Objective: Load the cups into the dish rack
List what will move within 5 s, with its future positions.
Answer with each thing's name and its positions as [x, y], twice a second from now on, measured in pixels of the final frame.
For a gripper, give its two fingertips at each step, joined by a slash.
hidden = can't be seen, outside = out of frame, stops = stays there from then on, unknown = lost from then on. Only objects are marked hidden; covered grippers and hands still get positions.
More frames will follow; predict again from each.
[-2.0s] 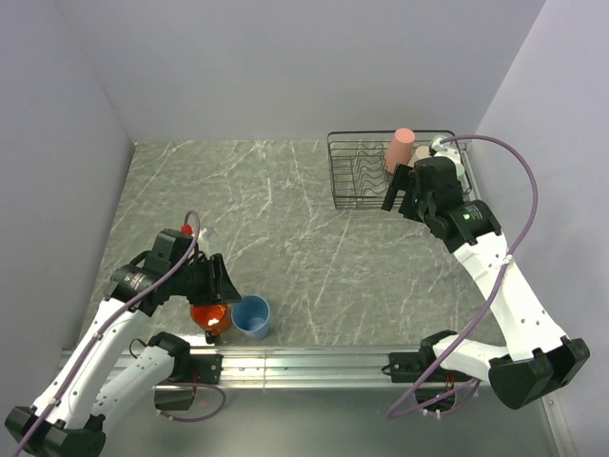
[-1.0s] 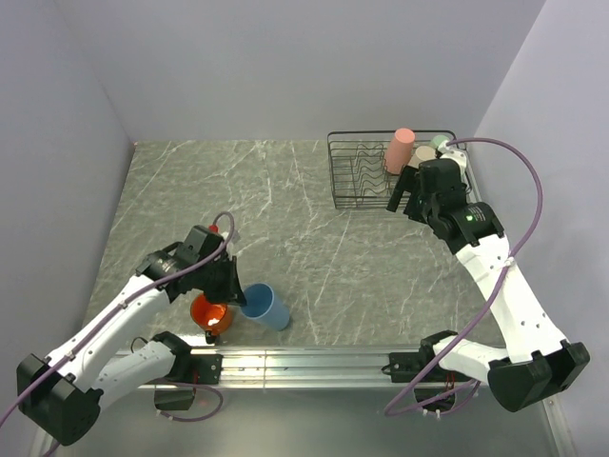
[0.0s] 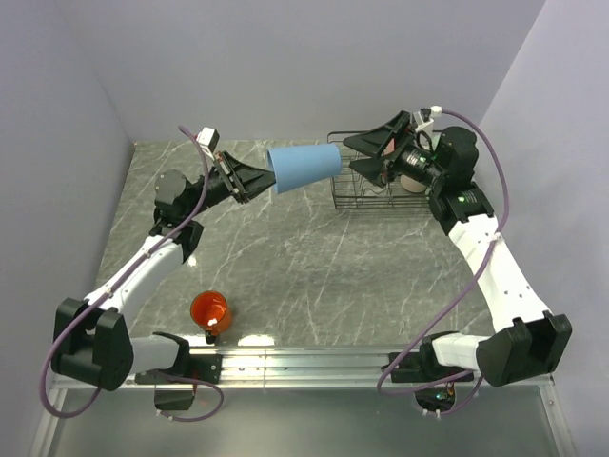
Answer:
blue cup: [304, 167] [315, 167] [326, 163] [384, 150] [416, 166] [412, 175] [404, 178] [419, 176] [417, 180] [408, 187] [406, 187]
robot's left gripper: [280, 175]/[280, 175] [292, 176]/[292, 176] [301, 182]/[301, 175] [281, 226]/[290, 217] [266, 246]/[278, 238] [254, 255]/[266, 248] [241, 266]/[253, 258] stops
robot's right gripper: [345, 141]/[350, 163] [328, 140]/[330, 164] [332, 141]/[334, 159] [399, 124]/[410, 143] [426, 144]/[444, 161] [414, 157]/[433, 170] [410, 156]/[428, 169] [424, 155]/[443, 169] [422, 161]/[442, 174] [410, 167]/[428, 179] [407, 169]/[425, 181]

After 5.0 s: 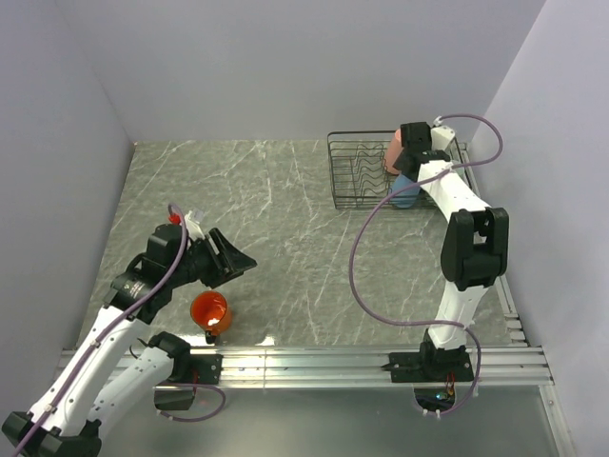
orange mug with black handle: [210, 313] [210, 313] [210, 313] [208, 311] [232, 266] [269, 196] [280, 165] [288, 155] [296, 152] [296, 159] [343, 131]
robot's left gripper: [243, 270]/[255, 262] [238, 273]/[251, 264] [217, 291]/[233, 284] [220, 303]/[229, 299] [236, 290]/[237, 290] [272, 178]/[272, 177] [270, 144]/[270, 143] [277, 143]/[277, 143] [285, 141]/[285, 140] [293, 163]/[289, 147] [276, 193]/[277, 175]
robot's right gripper: [406, 169]/[425, 181] [400, 166]/[427, 180] [407, 143]/[438, 162] [410, 174]/[443, 191] [406, 178]/[439, 194] [345, 179]/[364, 188] [324, 178]/[330, 183] [303, 180]/[309, 184] [295, 177]/[296, 177] [296, 181]/[297, 182] [347, 142]/[349, 144]

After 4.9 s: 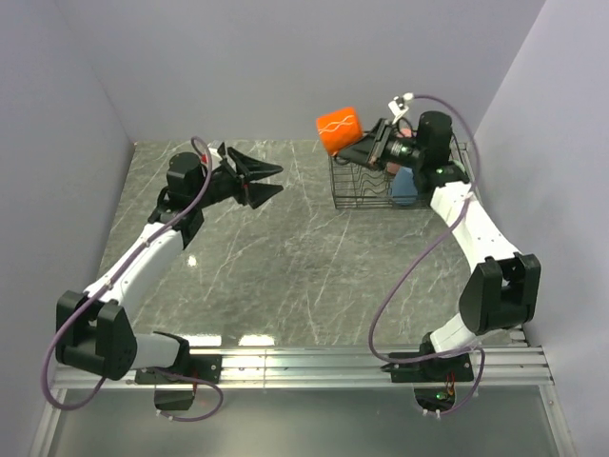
orange mug with black handle: [339, 131] [359, 130] [351, 150] [345, 162] stops
robot's left gripper: [282, 187]/[282, 169] [256, 216]/[262, 201] [246, 236]/[254, 222] [237, 248]/[246, 234] [237, 253]/[244, 239] [238, 253]/[245, 239] [242, 235]/[251, 222] [258, 179]/[267, 168] [266, 155]/[274, 145] [262, 152]/[287, 157] [254, 168]/[279, 175]
robot's right gripper: [337, 153]/[339, 154] [361, 144]/[364, 145] [350, 168]/[353, 169] [341, 179]/[344, 180] [337, 179]/[356, 187] [349, 162]/[372, 171] [384, 167]/[412, 175] [412, 207]/[441, 215] [397, 230]/[425, 237] [390, 233]/[415, 242] [394, 235]/[419, 245]

